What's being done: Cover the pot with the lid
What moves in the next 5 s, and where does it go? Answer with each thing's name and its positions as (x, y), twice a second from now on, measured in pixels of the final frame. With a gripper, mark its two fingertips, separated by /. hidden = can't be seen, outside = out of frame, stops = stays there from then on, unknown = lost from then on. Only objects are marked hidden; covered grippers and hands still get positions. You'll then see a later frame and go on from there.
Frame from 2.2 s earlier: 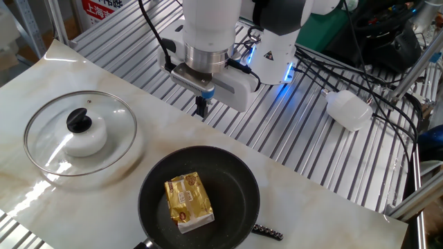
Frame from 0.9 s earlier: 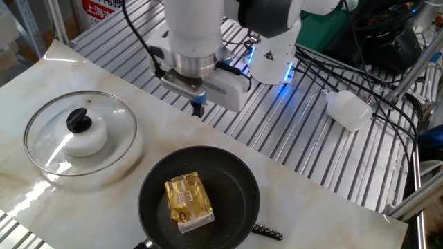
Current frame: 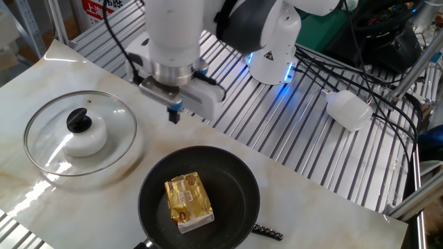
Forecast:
gripper: (177, 120)/(177, 120) (167, 125)/(167, 125) (156, 129)/(156, 129) (150, 132)/(150, 132) (149, 132)/(149, 132) (142, 125)/(142, 125) (122, 118)/(122, 118) (100, 113)/(100, 113) (90, 111)/(90, 111) (85, 112)/(85, 112) (68, 107)/(68, 107)

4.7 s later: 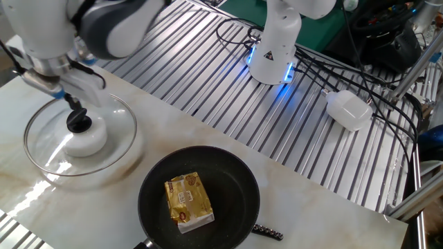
gripper: (80, 110)/(80, 110) (67, 108)/(67, 108) (66, 109)/(66, 109) (65, 110)/(65, 110) (65, 110)/(65, 110) (70, 108)/(70, 108) (70, 108)/(70, 108) (70, 108)/(70, 108) (60, 100)/(89, 113) (63, 105)/(91, 117) (66, 107)/(93, 119)

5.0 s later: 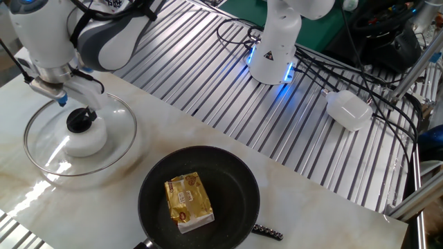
glass lid with black knob: (80, 133) (80, 133) (80, 133) (80, 133) (80, 133) (80, 133) (80, 133) (80, 132) (80, 129) (81, 126) (92, 126)
gripper: (66, 107)/(93, 119) (67, 110)/(93, 122) (67, 112)/(93, 124) (66, 113)/(92, 125) (66, 113)/(92, 125) (66, 113)/(92, 125) (66, 113)/(92, 125) (66, 113)/(92, 125) (75, 116)/(84, 120) (72, 109)/(81, 113) (81, 108)/(90, 113)

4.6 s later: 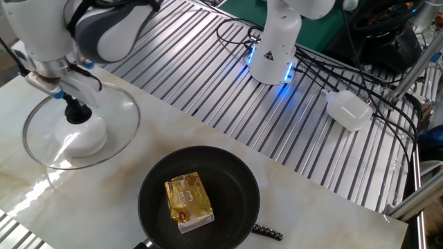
glass lid with black knob: (81, 125) (94, 126) (108, 127) (124, 132) (137, 140) (139, 140) (140, 139) (148, 143) (165, 152) (171, 158) (174, 164)
gripper: (74, 108)/(83, 113) (87, 108)/(96, 113) (108, 106)/(117, 113) (126, 111)/(134, 118) (135, 120)/(143, 127) (134, 120)/(142, 127) (133, 120)/(143, 126) (140, 123)/(150, 130) (162, 133)/(171, 140) (173, 141)/(182, 149) (176, 149)/(185, 157)

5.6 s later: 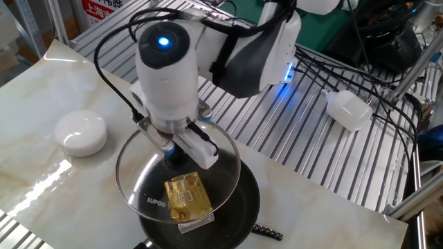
glass lid with black knob: (178, 170) (180, 169) (184, 172) (194, 182) (197, 191) (197, 194) (197, 198) (198, 199) (198, 200) stops
gripper: (175, 148)/(184, 156) (176, 148)/(185, 156) (177, 149)/(187, 157) (190, 157)/(200, 165) (195, 169)/(204, 178) (194, 172)/(204, 181) (195, 174)/(204, 183) (196, 175)/(205, 184) (196, 177)/(205, 185) stops

